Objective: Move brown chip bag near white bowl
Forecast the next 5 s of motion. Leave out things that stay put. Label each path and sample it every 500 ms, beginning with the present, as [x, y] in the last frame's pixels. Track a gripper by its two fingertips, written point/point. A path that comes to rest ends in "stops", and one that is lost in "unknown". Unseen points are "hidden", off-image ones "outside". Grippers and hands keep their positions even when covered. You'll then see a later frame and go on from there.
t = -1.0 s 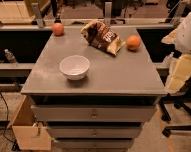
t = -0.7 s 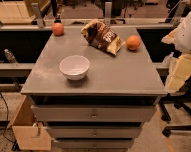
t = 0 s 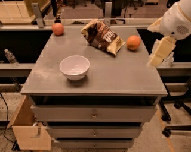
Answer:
brown chip bag: [102, 37] [102, 37] [102, 37] [102, 37] [102, 37] [102, 37] [102, 37] [102, 37] [102, 36] [100, 34] [97, 28]
robot gripper with yellow fingers: [150, 67]/[150, 59] [136, 57]/[137, 50] [130, 53]/[132, 47] [123, 49]/[125, 43] [113, 42]/[116, 37] [105, 39]/[108, 33] [100, 40]/[104, 34] [100, 40]/[104, 35] [101, 38]/[103, 36] [100, 34]/[102, 33] [98, 27]/[100, 26]

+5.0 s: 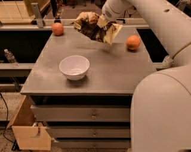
brown chip bag: [97, 28] [98, 29] [98, 35] [98, 40] [98, 42] [98, 46] [98, 49] [97, 52] [97, 53] [97, 54] [97, 56]
robot gripper with yellow fingers: [98, 27]/[100, 26] [99, 28]/[102, 27] [100, 33]/[103, 32] [100, 38]/[103, 37] [100, 40]/[103, 39] [100, 43]/[103, 42] [99, 47]/[102, 45] [98, 50]/[101, 49] [98, 51]/[101, 50] [96, 52]/[103, 48] [89, 55]/[111, 43]

